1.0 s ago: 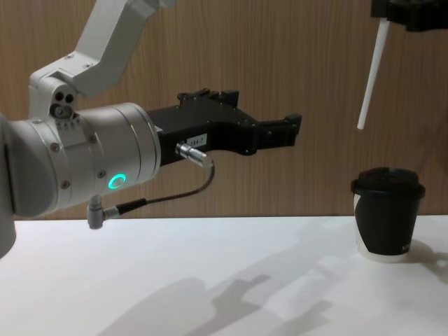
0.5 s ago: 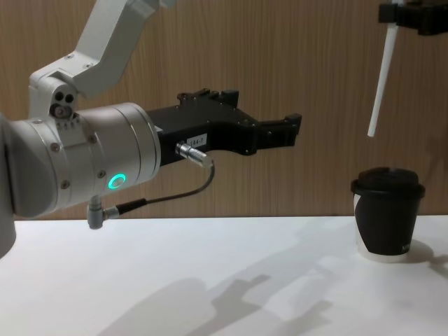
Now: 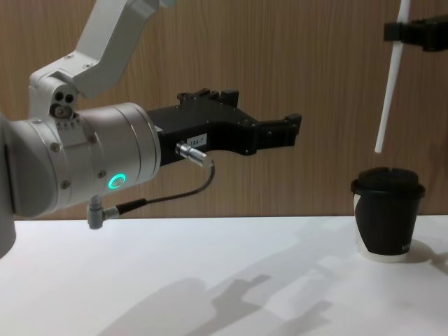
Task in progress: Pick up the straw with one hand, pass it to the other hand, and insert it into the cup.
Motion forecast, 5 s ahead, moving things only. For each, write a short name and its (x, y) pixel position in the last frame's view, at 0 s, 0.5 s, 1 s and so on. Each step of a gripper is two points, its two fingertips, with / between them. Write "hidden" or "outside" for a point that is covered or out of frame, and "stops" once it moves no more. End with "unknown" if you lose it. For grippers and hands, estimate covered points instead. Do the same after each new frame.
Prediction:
white straw: (395, 58) (395, 76) (394, 87) (393, 92) (391, 105) (387, 149) (379, 188) stops
left gripper: (233, 97)/(296, 123) (233, 97)/(296, 123) (233, 97)/(296, 123) (233, 97)/(296, 123) (233, 97)/(296, 123) (233, 97)/(296, 123) (233, 97)/(296, 123) (231, 72)/(295, 98) (233, 36)/(298, 61) (233, 25)/(297, 52) (231, 22)/(295, 49)
right gripper: (389, 33)/(394, 30) (388, 52)/(393, 49) (388, 64)/(392, 61) (386, 70)/(391, 67) (382, 74)/(389, 72) (374, 78)/(387, 72) (366, 81)/(392, 70) (363, 73)/(397, 59) (365, 60)/(405, 41) (366, 56)/(407, 36) (365, 55)/(408, 34)

